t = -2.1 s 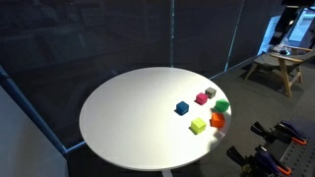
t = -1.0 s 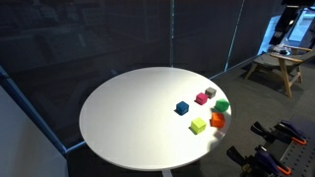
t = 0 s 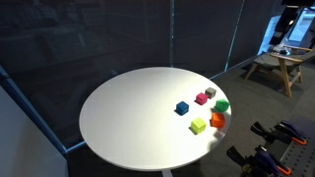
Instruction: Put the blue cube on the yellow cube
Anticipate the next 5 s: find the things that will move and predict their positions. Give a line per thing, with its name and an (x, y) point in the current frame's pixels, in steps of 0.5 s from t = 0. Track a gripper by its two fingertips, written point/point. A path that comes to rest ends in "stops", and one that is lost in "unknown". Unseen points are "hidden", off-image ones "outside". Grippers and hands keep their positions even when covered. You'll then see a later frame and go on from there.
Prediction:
gripper: (276, 46)/(272, 46) (276, 46)/(272, 46) (270, 45)/(266, 47) (255, 42)/(247, 44) (240, 43)/(231, 45) (226, 47)/(217, 49) (214, 54)/(205, 57) (213, 55)/(204, 58) (213, 55)/(204, 59) (210, 57)/(201, 62) (206, 62)/(194, 66)

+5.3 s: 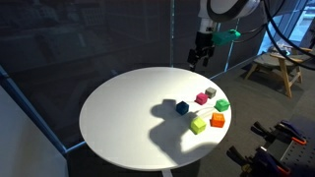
gripper: (205, 67)/(193, 72) (199, 74)/(188, 79) (192, 80)/(181, 86) (191, 83)/(181, 90) (191, 84)/(181, 90) (191, 86)/(181, 93) (190, 91)/(179, 97) (189, 96)/(179, 103) (188, 97)/(178, 103) stops

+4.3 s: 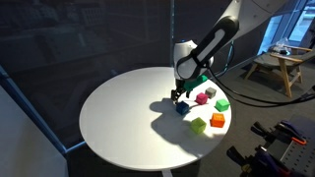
blue cube: (182, 108) (182, 108) (182, 108) (183, 108) (183, 107) (184, 106) (182, 101) (182, 98) (184, 98) (186, 99) (189, 103)
gripper: (188, 97)/(177, 103) (187, 98)/(177, 104) (187, 100)/(177, 106) (186, 103)/(179, 107) (186, 103)/(179, 107) (186, 101)/(180, 105) (185, 96)/(178, 100) (184, 91)/(178, 95) (185, 91)/(179, 95) (189, 94)/(183, 99) (191, 97)/(186, 102)

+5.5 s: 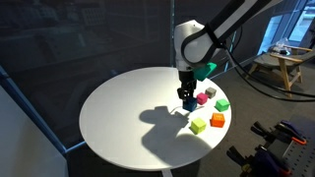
blue cube: (190, 104) (188, 103) (187, 105) (190, 108) (196, 110) (200, 113) (201, 114) (202, 116) (203, 117) stops
gripper: (192, 98)/(186, 103) (190, 97)/(185, 103) (188, 98)/(182, 103) (192, 102)/(187, 108) (198, 104)/(193, 110) (201, 107)/(196, 113) (202, 108)/(197, 114) (204, 109)/(199, 115) (204, 111)/(200, 117) (206, 108)/(198, 118) (206, 108)/(198, 118)

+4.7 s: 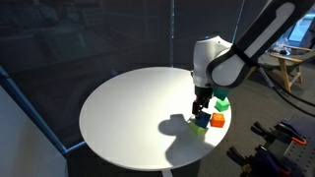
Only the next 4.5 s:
gripper: (206, 108)/(198, 118) (204, 108)/(196, 118) (203, 103)/(195, 113) (205, 95)/(196, 104) (210, 85)/(199, 93) (219, 79)/(207, 86) (226, 77)/(212, 83) (228, 76)/(215, 83) stops

